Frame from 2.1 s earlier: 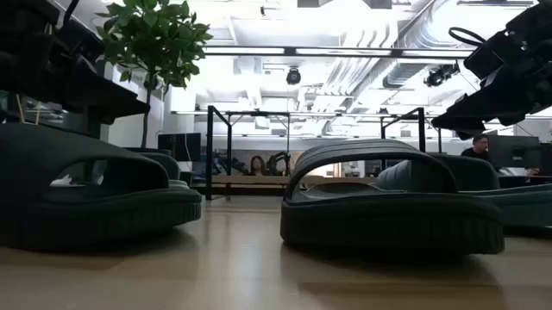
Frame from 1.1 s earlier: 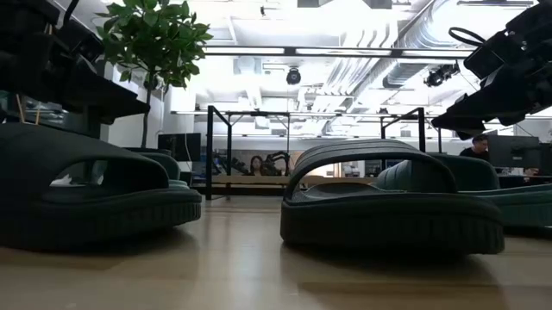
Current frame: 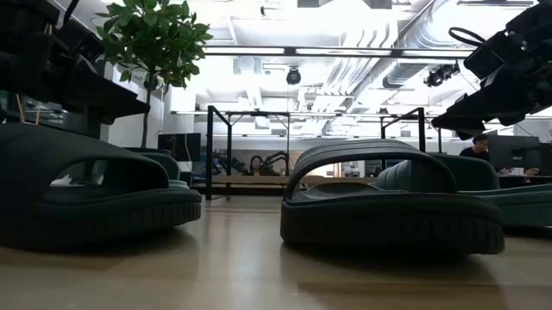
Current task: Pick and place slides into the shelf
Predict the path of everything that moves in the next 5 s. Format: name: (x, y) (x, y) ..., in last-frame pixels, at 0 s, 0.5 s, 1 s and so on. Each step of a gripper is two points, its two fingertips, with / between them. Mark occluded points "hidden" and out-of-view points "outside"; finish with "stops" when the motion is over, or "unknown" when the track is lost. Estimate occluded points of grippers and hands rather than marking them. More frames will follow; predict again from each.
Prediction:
robot's left gripper: (149, 99)/(138, 90) (149, 99)/(138, 90) (149, 99)/(138, 90) (149, 99)/(138, 90) (149, 99)/(138, 90) (149, 99)/(138, 89) (149, 99)/(138, 89) (149, 100)/(140, 86) (150, 102)/(144, 88) (156, 77)/(150, 59) (157, 53)/(149, 28)
robot's right gripper: (446, 113)/(433, 123) (446, 113)/(433, 123) (446, 113)/(433, 123) (446, 113)/(433, 123) (446, 113)/(433, 123) (446, 113)/(433, 123) (446, 113)/(433, 123) (447, 113)/(433, 123) (441, 113)/(429, 122) (433, 89)/(423, 102) (428, 70)/(418, 82)

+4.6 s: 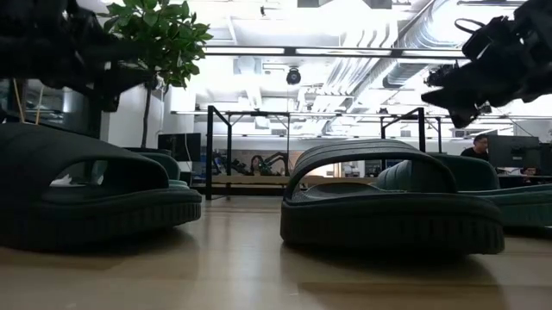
robot's left gripper: (157, 64)/(150, 43) (157, 49)/(149, 24) (160, 19)/outside (161, 12)/outside (162, 13)/outside (163, 5)/outside stops
robot's right gripper: (432, 82)/(421, 95) (431, 65)/(419, 77) (428, 32)/(418, 41) (409, 18)/(403, 20) (405, 44)/(396, 37) (420, 67)/(411, 53) (467, 111)/(456, 93) (441, 120)/(434, 100) (454, 152)/(448, 130) (442, 149)/(437, 127) (446, 168)/(441, 146)

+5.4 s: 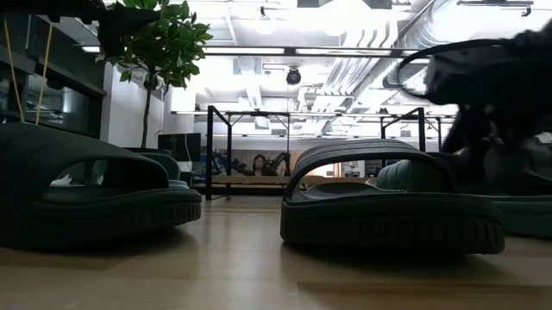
green slide sandal: (470, 195) (466, 189) (464, 178) (461, 122) (432, 110) (398, 112) (374, 114) (359, 111) (353, 119) (366, 144) (372, 150)
robot's right gripper: (441, 174)/(438, 153) (424, 166)/(424, 151) (425, 158)/(425, 158) (420, 112)/(420, 111) (406, 98)/(406, 98) (388, 103)/(388, 102) (355, 99)/(355, 99) (352, 111)/(352, 111) (345, 114)/(345, 114) (355, 143)/(355, 143) (361, 139)/(361, 139)

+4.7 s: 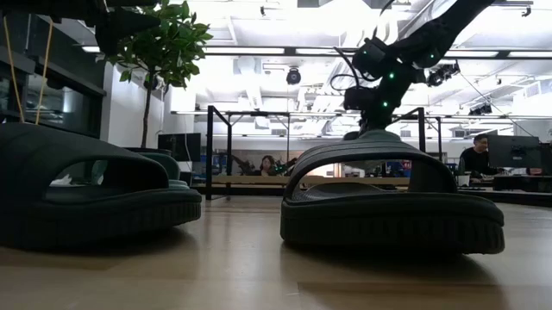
green slide sandal: (371, 150) (373, 151) (378, 154) (381, 156) (383, 158) stops
robot's right gripper: (360, 142)/(360, 142) (365, 140)/(365, 140) (374, 147)/(374, 147) (376, 149)/(376, 149) (377, 154)/(377, 154) (376, 158)/(376, 155) (379, 162)/(379, 156) (379, 161)/(379, 154) (372, 158)/(372, 151) (372, 149)/(372, 142) (346, 128)/(348, 122)

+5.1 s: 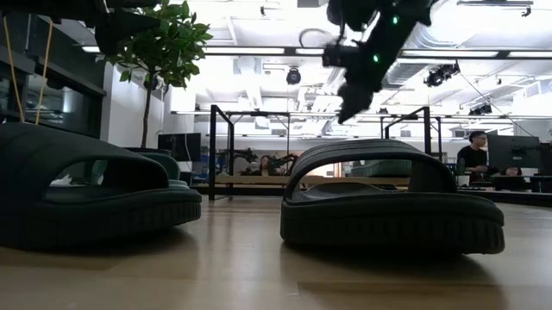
robot's left gripper: (162, 15)/outside (163, 6)/outside (161, 12)/outside (155, 7)/outside (146, 81)/(139, 63) (126, 118)/(125, 107) (130, 137)/(132, 126) (135, 147)/(136, 134) (136, 158)/(137, 145) (141, 169)/(142, 155) (149, 168)/(148, 159)
robot's right gripper: (338, 122)/(341, 117) (314, 103)/(316, 103) (298, 84)/(301, 88) (293, 72)/(296, 78) (293, 70)/(296, 76) (294, 63)/(296, 70) stops

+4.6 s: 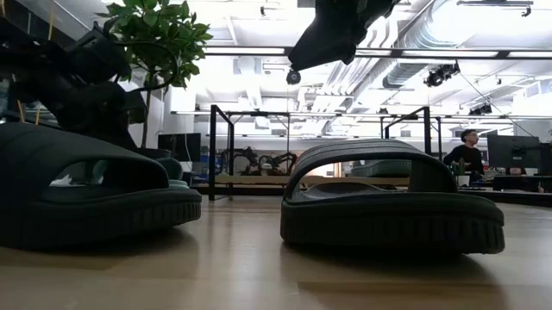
green slide sandal: (141, 186) (147, 186) (153, 185) (164, 180) (180, 168) (197, 155) (203, 141) (205, 126) (207, 110) (208, 94) (210, 88)
black slide sandal: (88, 189) (83, 190) (79, 191) stops
robot's left gripper: (143, 171)/(143, 158) (150, 166)/(149, 159) (156, 156)/(156, 155) (163, 145)/(163, 144) (175, 119)/(175, 119) (189, 88)/(189, 88) (192, 70)/(192, 69) (189, 57)/(188, 56) (186, 14)/(185, 12) (190, 21)/(189, 19) (190, 21)/(189, 19)
robot's right gripper: (291, 60)/(293, 67) (291, 60)/(293, 67) (291, 60)/(293, 67) (294, 79)/(294, 83) (284, 82)/(283, 79) (283, 56)/(284, 49) (256, 60)/(256, 49) (226, 61)/(225, 42) (217, 53)/(218, 24) (215, 48)/(220, 22) (217, 42)/(220, 31)

